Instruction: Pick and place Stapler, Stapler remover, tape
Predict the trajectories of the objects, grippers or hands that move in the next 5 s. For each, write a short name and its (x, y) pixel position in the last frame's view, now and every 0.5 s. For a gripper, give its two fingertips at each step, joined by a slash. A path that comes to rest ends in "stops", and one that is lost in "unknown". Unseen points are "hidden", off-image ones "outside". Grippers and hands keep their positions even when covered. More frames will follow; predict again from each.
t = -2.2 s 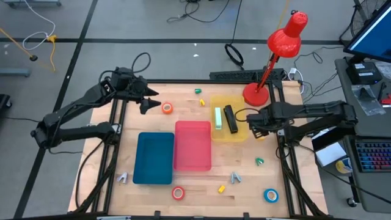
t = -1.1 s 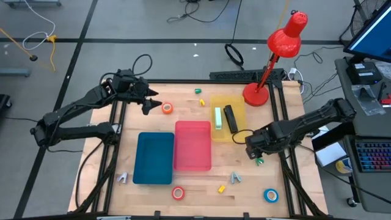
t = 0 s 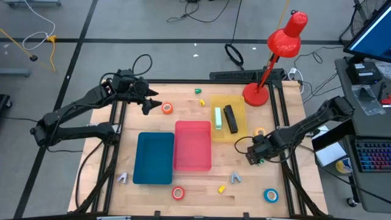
robot's right gripper: (256, 162)/(266, 158) (250, 165)/(259, 163) (250, 165)/(259, 162) (253, 162)/(261, 162) (257, 162)/(259, 162) (245, 159)/(247, 159) (234, 130)/(235, 130) (234, 106)/(236, 106) (235, 102)/(237, 101) (234, 106)/(236, 105) (234, 107)/(237, 105)

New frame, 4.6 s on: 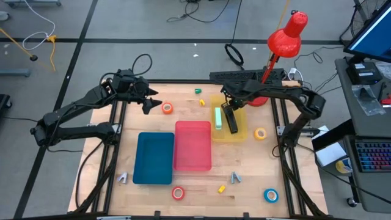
robot's left gripper: (158, 93)/(163, 102) (158, 93)/(163, 102) (158, 93)/(163, 102) (160, 90)/(164, 98) (173, 83)/(179, 91) (187, 75)/(194, 85) (192, 76)/(198, 86) (191, 81)/(198, 89) (192, 84)/(198, 92) (187, 82)/(192, 89) (178, 64)/(180, 73)
robot's right gripper: (234, 107)/(236, 106) (233, 107)/(237, 105) (233, 107)/(237, 104) (237, 98)/(237, 98) (242, 98)/(242, 98) (245, 98)/(245, 98) (245, 99)/(245, 99) (245, 99)/(245, 99) (244, 97)/(244, 97) (234, 95)/(234, 95) (217, 88)/(217, 88)

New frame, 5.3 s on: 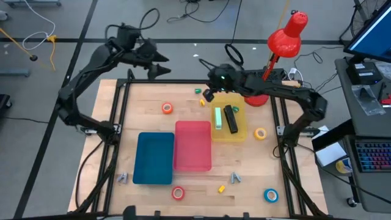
robot's left gripper: (168, 61)/(171, 71) (162, 71)/(165, 81) (162, 73)/(164, 82) (162, 74)/(164, 83) (161, 75)/(164, 84) (161, 75)/(164, 84) (161, 75)/(164, 84) (162, 75)/(164, 85) (164, 79)/(166, 89) stops
robot's right gripper: (205, 83)/(205, 83) (195, 82)/(195, 82) (195, 88)/(195, 88) (193, 89)/(193, 89) (185, 90)/(185, 90) (190, 94)/(191, 92) (195, 100)/(200, 96) (198, 105)/(202, 100) (198, 104)/(202, 99) (198, 101)/(202, 96) (200, 104)/(204, 99)

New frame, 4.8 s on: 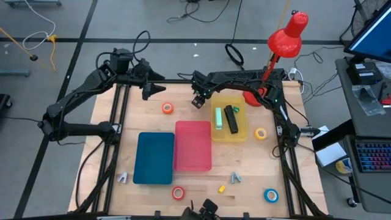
robot's left gripper: (164, 78)/(166, 88) (166, 80)/(167, 91) (166, 80)/(167, 91) (166, 80)/(167, 90) (166, 80)/(167, 90) (168, 82)/(168, 93) (167, 81)/(169, 92) (167, 80)/(169, 91) (167, 79)/(169, 91) (186, 81)/(188, 92) (198, 74)/(202, 84)
robot's right gripper: (198, 102)/(203, 97) (201, 104)/(205, 99) (203, 104)/(205, 100) (202, 100)/(203, 99) (206, 92)/(206, 91) (221, 107)/(222, 105) (220, 107)/(222, 105) (220, 105)/(223, 102) (220, 104)/(224, 100) (218, 97)/(222, 94) (224, 90)/(227, 86)

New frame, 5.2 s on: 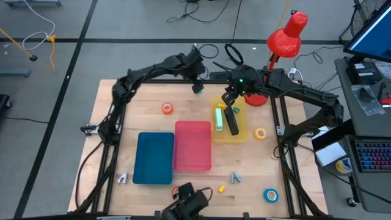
robot's left gripper: (197, 76)/(201, 86) (194, 79)/(199, 87) (194, 83)/(199, 92) (196, 85)/(200, 94) (197, 87)/(200, 94) (198, 88)/(200, 94) (195, 89)/(198, 95) (195, 89)/(197, 95) (197, 92)/(198, 95) (195, 85)/(196, 88) (200, 86)/(201, 89)

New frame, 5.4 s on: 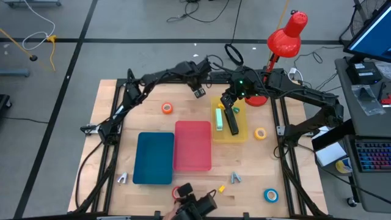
robot's left gripper: (195, 83)/(196, 86) (198, 87)/(199, 91) (198, 88)/(200, 96) (199, 92)/(203, 99) (193, 93)/(197, 100) (198, 86)/(202, 94) (196, 88)/(200, 94) (196, 89)/(199, 94) stops

